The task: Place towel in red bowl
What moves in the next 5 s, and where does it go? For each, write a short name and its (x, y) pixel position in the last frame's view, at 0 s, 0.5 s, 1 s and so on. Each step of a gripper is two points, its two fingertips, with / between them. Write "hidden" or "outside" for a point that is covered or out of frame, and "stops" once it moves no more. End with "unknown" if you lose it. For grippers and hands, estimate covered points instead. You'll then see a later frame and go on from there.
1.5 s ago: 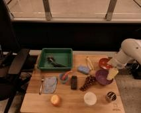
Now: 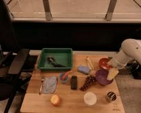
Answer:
robot's right gripper: (108, 79)/(108, 65) (108, 79)/(108, 65) (107, 79)/(106, 65) (92, 82)/(89, 67) (82, 85)/(78, 71) (82, 85)/(78, 70) (75, 81)/(70, 67) (63, 79)/(57, 65) (57, 81)/(50, 69) (58, 82)/(51, 71) (57, 84)/(50, 73)

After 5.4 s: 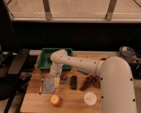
blue-grey towel: (50, 85) (50, 85) (49, 86) (48, 87) (48, 87) (48, 87) (48, 87) (47, 87) (40, 86) (49, 77) (57, 68)
robot's right gripper: (56, 87)/(50, 76) (54, 91)/(50, 79) (54, 91)/(50, 81) (52, 87)/(51, 84) (52, 86)/(52, 85) (52, 86)/(52, 85) (52, 86)/(52, 85) (51, 85)/(50, 84) (44, 83)/(44, 83) (48, 73)/(48, 72) (60, 63)/(59, 62)

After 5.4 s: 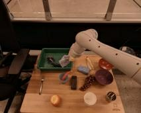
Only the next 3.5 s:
blue-grey towel: (65, 61) (64, 61) (74, 59) (84, 56) (98, 57) (103, 58) (103, 58) (103, 60)
robot's right gripper: (69, 60)/(69, 59) (69, 60)/(69, 59) (73, 59)/(72, 58) (88, 56)/(88, 56) (104, 58)/(104, 57) (108, 58)/(108, 58) (108, 58)/(108, 58) (107, 60)/(108, 60)

